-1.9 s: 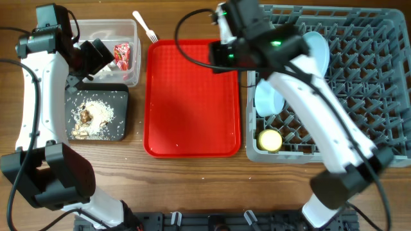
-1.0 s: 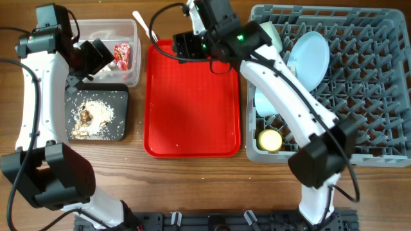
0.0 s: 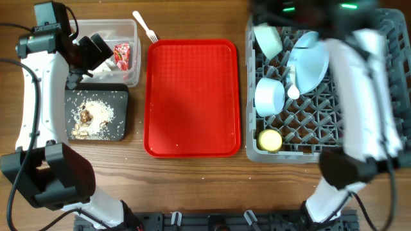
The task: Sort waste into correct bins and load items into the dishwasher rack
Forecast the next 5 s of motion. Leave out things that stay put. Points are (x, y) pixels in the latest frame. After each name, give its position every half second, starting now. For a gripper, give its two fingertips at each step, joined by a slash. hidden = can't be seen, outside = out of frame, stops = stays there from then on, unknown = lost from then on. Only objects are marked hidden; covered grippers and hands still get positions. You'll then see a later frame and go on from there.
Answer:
robot's left gripper: (83, 76)/(109, 55) (112, 36)/(144, 22) (154, 22)/(184, 14) (151, 33)/(177, 22) (154, 38)/(173, 26) (141, 39)/(159, 27) (143, 40)/(159, 28) (148, 42)/(157, 36) (149, 41)/(156, 37) (151, 40)/(154, 38) (152, 37)/(155, 36)
robot's right gripper: (258, 8)/(296, 8) (305, 10)/(344, 16) (303, 23)/(342, 30) stops

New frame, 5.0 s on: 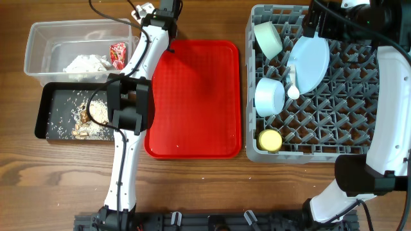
white plastic fork: hidden hidden hidden (207, 68) (207, 68) (207, 68) (207, 68) (209, 69) (209, 71) (205, 81) (240, 67)
robot's left gripper: (152, 37)/(155, 36) (156, 30)/(160, 29) (195, 61)/(195, 61) (181, 58)/(186, 56) (101, 39)/(121, 20) (61, 40)/(87, 16) stops
robot's right gripper: (303, 23)/(342, 29) (303, 23)/(342, 29) (299, 22)/(337, 28) (279, 24)/(314, 28) (203, 48)/(233, 53) (189, 57)/(210, 66) (193, 64)/(211, 73) (204, 68)/(208, 70) (206, 75)/(206, 75) (203, 81)/(204, 81) (239, 60)/(240, 60)

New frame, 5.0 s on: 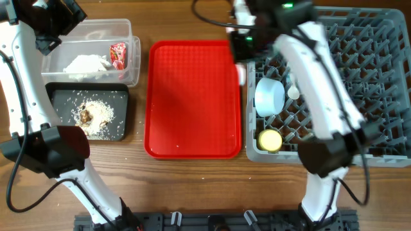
white plastic fork: (240, 67) (284, 99) (299, 130) stops
robot's left gripper: (61, 40)/(86, 16) (60, 40)/(86, 17) (60, 40)/(86, 16) (60, 40)/(86, 17) (60, 40)/(86, 17) (60, 40)/(86, 17) (60, 40)/(85, 17) (60, 40)/(85, 17) (60, 40)/(85, 17) (60, 40)/(85, 17) (83, 23)/(115, 3)
robot's right gripper: (239, 60)/(240, 60) (288, 93)/(289, 93) (299, 125)/(300, 125) (295, 121)/(314, 123) (288, 72)/(327, 73) (321, 85)/(368, 85) (303, 95)/(340, 93) (290, 116)/(323, 113) (288, 119)/(320, 116) stops

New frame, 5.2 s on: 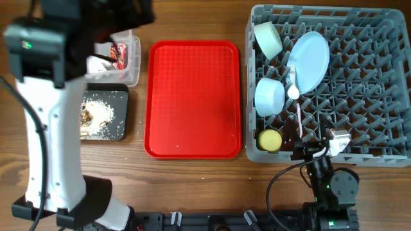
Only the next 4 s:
robot's left gripper: (106, 9)/outside outside (94, 82)/(126, 73) (98, 117)/(126, 110) (102, 125)/(129, 117) stops

